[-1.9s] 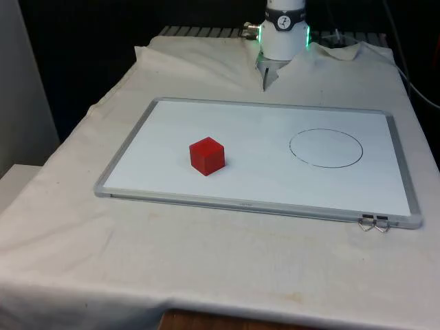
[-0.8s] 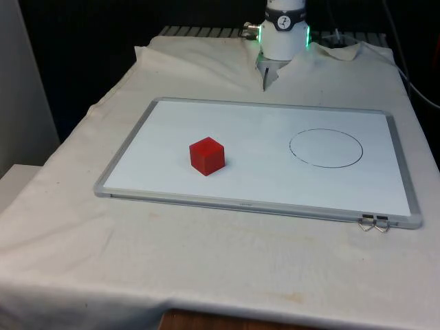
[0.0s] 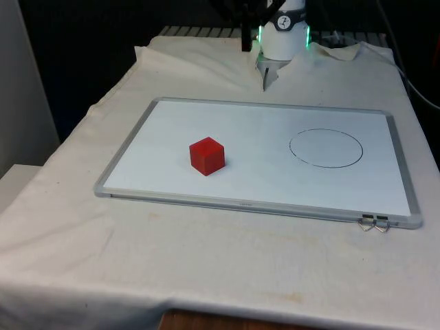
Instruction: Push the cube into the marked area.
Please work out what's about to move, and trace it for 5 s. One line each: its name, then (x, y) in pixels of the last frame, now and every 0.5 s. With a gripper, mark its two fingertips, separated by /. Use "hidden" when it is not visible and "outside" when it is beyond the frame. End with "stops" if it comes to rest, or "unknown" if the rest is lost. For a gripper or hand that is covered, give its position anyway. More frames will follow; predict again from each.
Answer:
black robot gripper: (246, 49)/(247, 45) (230, 83)/(232, 79) (225, 102)/(228, 98) (214, 116)/(216, 112) (202, 130)/(205, 127) (190, 142)/(193, 140) (180, 151)/(184, 147) (170, 163)/(174, 159) (168, 162)/(171, 159) (173, 157)/(177, 154) (177, 159)/(181, 157)

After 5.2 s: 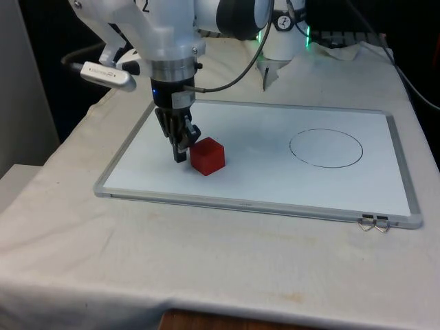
red cube: (207, 156) (214, 155) (223, 152) (236, 148) (248, 144) (265, 145) (286, 145) (308, 145) (327, 143) (333, 143) (333, 143)
black robot gripper: (178, 161)/(182, 158) (192, 161)/(196, 159) (205, 160)/(209, 157) (216, 153)/(221, 150) (228, 146)/(232, 143) (245, 149)/(249, 145) (266, 151)/(269, 147) (288, 152)/(291, 148) (308, 152)/(311, 148) (308, 150)/(311, 147) (293, 145)/(296, 142)

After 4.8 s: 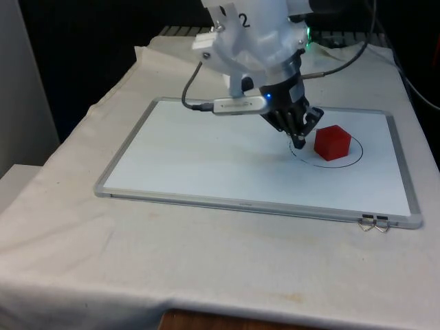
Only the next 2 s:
black robot gripper: (298, 147)/(301, 144) (287, 142)/(289, 139) (278, 139)/(280, 136) (271, 133)/(273, 130) (265, 130)/(267, 126)

